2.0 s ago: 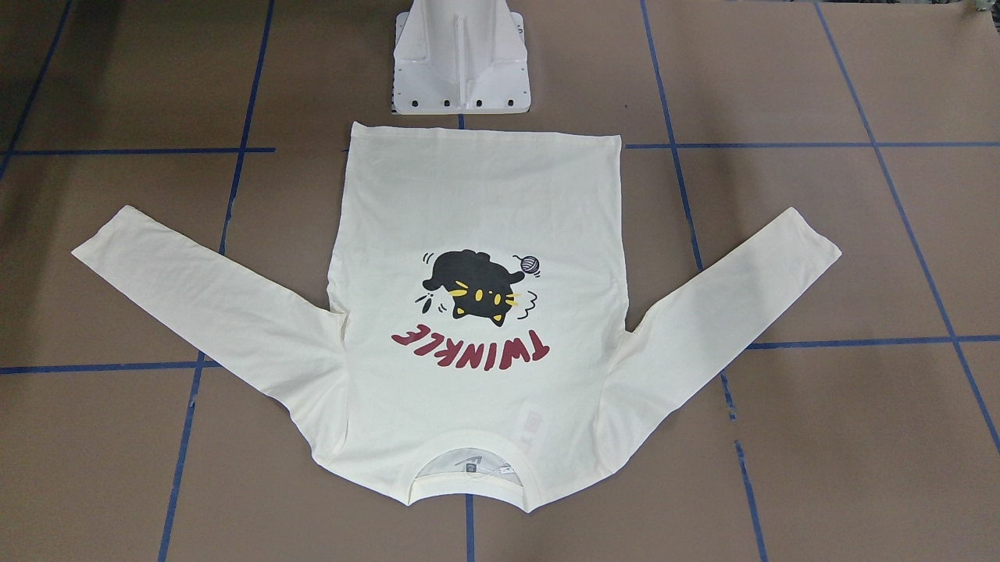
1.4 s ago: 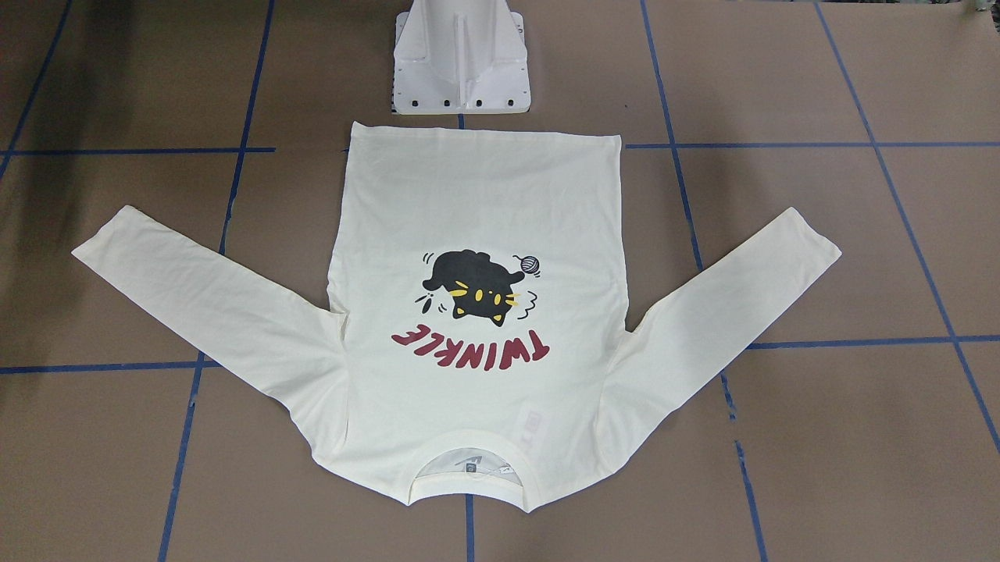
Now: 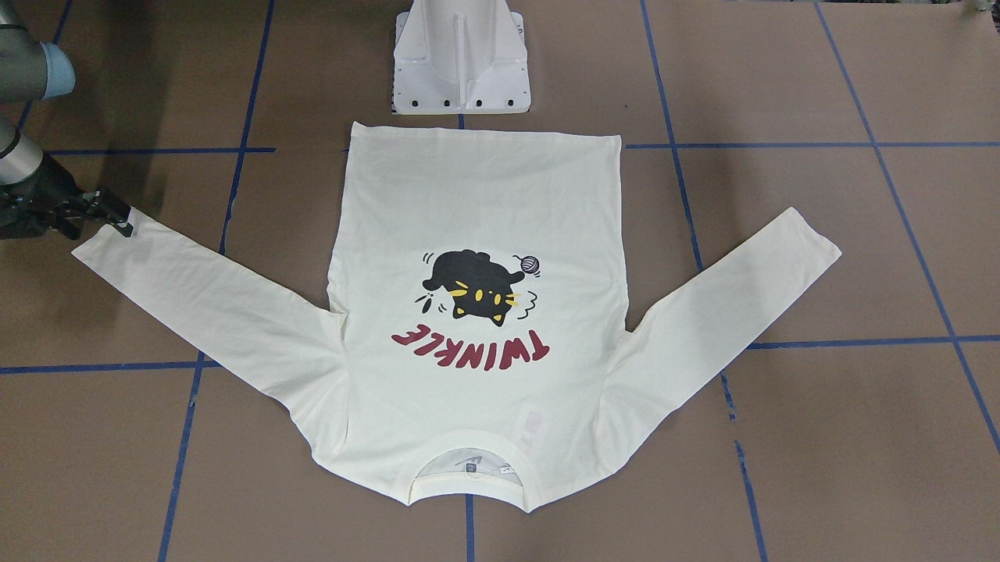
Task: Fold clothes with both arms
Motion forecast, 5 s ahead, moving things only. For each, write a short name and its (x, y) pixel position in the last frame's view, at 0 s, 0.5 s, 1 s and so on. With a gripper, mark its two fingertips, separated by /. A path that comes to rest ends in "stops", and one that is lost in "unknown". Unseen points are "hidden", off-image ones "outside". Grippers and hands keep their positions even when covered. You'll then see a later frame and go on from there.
white long-sleeve cat shirt: (469, 317) (469, 317) (469, 317) (469, 317) (470, 317) (483, 318) (498, 320) (506, 320) stops
robot's right gripper: (129, 235)/(79, 238) (127, 234)/(79, 236) (127, 234)/(90, 236) (122, 235)/(112, 235) (132, 229)/(131, 229) (204, 255)/(203, 255) (328, 300)/(328, 300) (513, 347)/(512, 347) (574, 333)/(573, 333) (619, 332)/(618, 332) (661, 321)/(609, 337)

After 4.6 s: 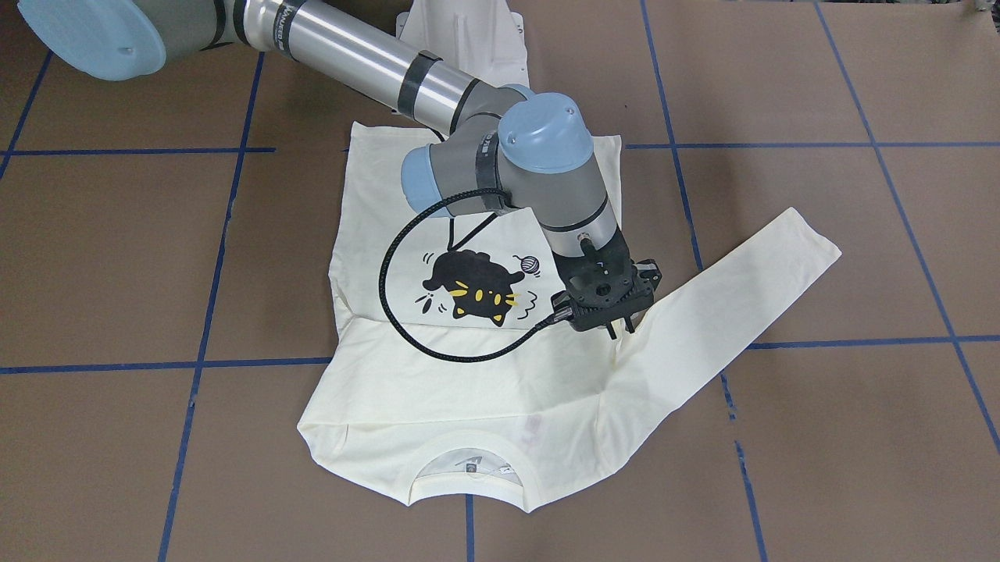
robot's left gripper: outside outside outside (946, 211)/(902, 216) (837, 204)/(798, 216) (834, 221)/(795, 236) (838, 229)/(799, 245) (831, 227)/(792, 242) (823, 230)/(793, 242) (815, 233)/(797, 240) (801, 235)/(798, 236)
robot's right gripper: (627, 333)/(620, 335) (665, 317)/(605, 334) (577, 316)/(507, 326) (372, 327)/(299, 336) (239, 296)/(164, 308) (208, 276)/(133, 288) stops

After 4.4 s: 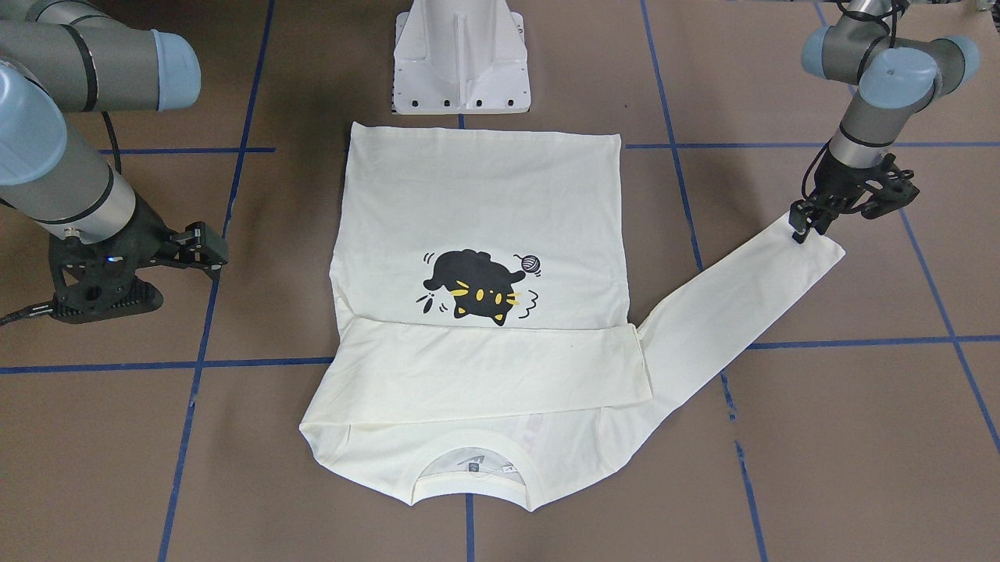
white long-sleeve cat shirt: (514, 320) (513, 319) (512, 319) (508, 318) (496, 318) (483, 317) (477, 317) stops
robot's left gripper: (816, 233)/(797, 241) (808, 234)/(796, 239) (787, 230)/(786, 230) (742, 242)/(741, 242) (650, 264)/(648, 264) (554, 212)/(552, 212) (458, 282)/(456, 282) (342, 344)/(325, 349) (373, 338)/(315, 345) (491, 310)/(434, 312) (601, 250)/(543, 247)
robot's right gripper: (215, 275)/(141, 287) (215, 276)/(140, 288) (211, 276)/(137, 288) (197, 272)/(123, 282) (150, 243)/(78, 251) (134, 237)/(63, 244) (136, 239)/(65, 246) (141, 240)/(70, 247) (153, 240)/(83, 248) (228, 233)/(165, 238) (331, 192)/(278, 190)

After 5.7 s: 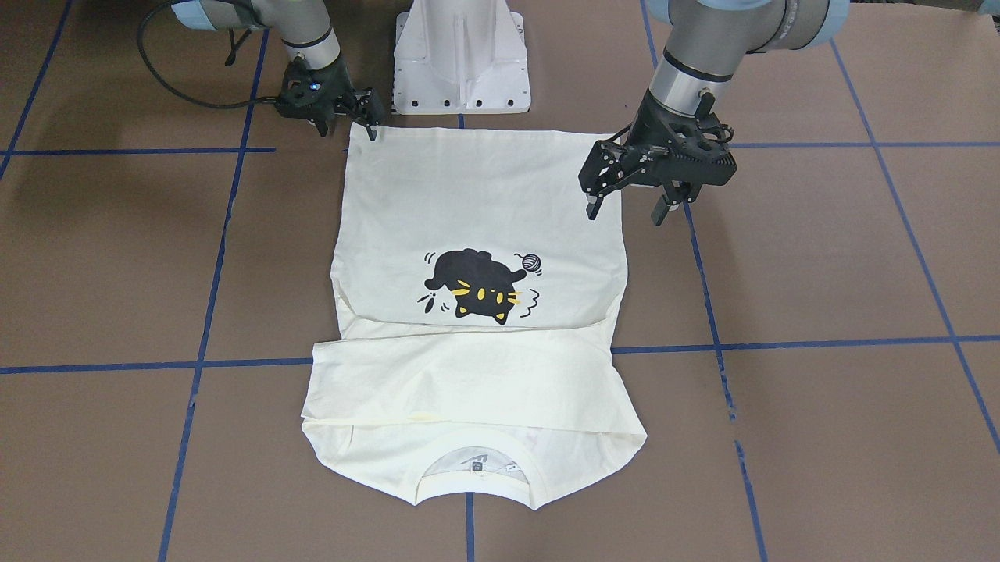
robot's left gripper: (652, 224)/(593, 218) (652, 222)/(593, 216) (654, 222)/(594, 216) (655, 223)/(596, 217) (655, 224)/(596, 219) (659, 224)/(600, 219) (660, 223)/(601, 218) (660, 223)/(601, 218) (665, 222)/(607, 219) (648, 201)/(599, 206) (627, 152)/(586, 163)
robot's right gripper: (373, 141)/(328, 137) (377, 132)/(334, 128) (368, 134)/(348, 132) (363, 138)/(348, 136) (357, 139)/(351, 138) (361, 138)/(349, 136) (364, 136)/(350, 135) stops

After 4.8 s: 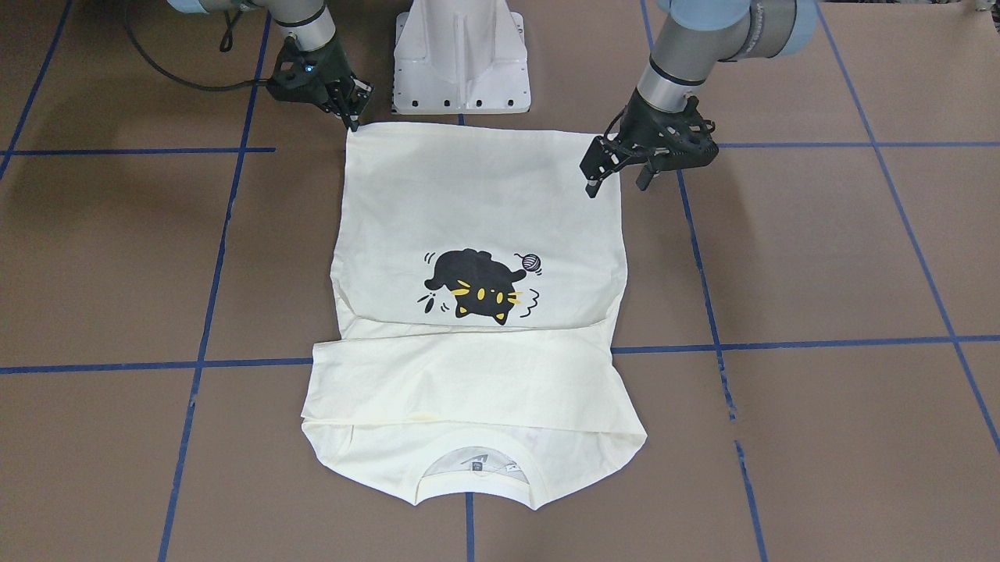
white long-sleeve cat shirt: (475, 315) (475, 315) (475, 314) (475, 314) (475, 314) (475, 314) (475, 314) (475, 310) (474, 304) (473, 298) (469, 278)
robot's left gripper: (631, 175)/(587, 182) (617, 128)/(580, 140) (619, 121)/(585, 133) (629, 131)/(593, 141) (629, 136)/(597, 146) (625, 141)/(602, 148) (620, 142)/(602, 147) (613, 146)/(609, 147) (605, 138)/(604, 138) (583, 95)/(582, 96) (571, 64)/(570, 64)
robot's right gripper: (356, 131)/(355, 131) (360, 129)/(359, 129) (362, 128)/(361, 128) (362, 128)/(361, 128) (362, 129)/(361, 129) (361, 129)/(360, 129) (360, 130)/(359, 130) (360, 131)/(359, 131) (357, 128)/(356, 128) (339, 110)/(338, 110) (323, 75)/(322, 75)

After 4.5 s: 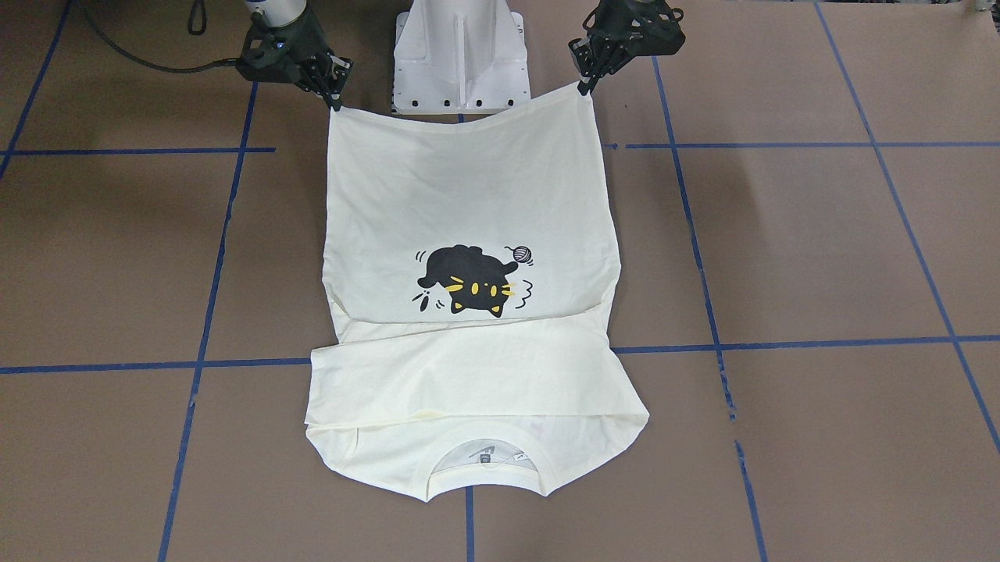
white long-sleeve cat shirt: (473, 298) (469, 278) (464, 258) (461, 251) (461, 280) (461, 303) (462, 316) (464, 321) (465, 321) stops
robot's left gripper: (584, 96)/(582, 96) (571, 65)/(570, 65) (580, 49)/(578, 49) (581, 64)/(580, 64) (608, 108)/(607, 108) (620, 181)/(619, 181) (642, 222)/(640, 222) (639, 279)/(638, 280) (638, 339)/(636, 339) (655, 362)/(653, 362) (641, 372)/(640, 373)
robot's right gripper: (340, 111)/(339, 111) (323, 76)/(322, 76) (317, 61)/(316, 61) (331, 107)/(330, 107) (304, 172)/(303, 172) (302, 225)/(300, 225) (287, 292)/(286, 291) (293, 364)/(292, 364) (299, 389)/(298, 388) (302, 392)/(301, 391) (309, 390)/(307, 390)

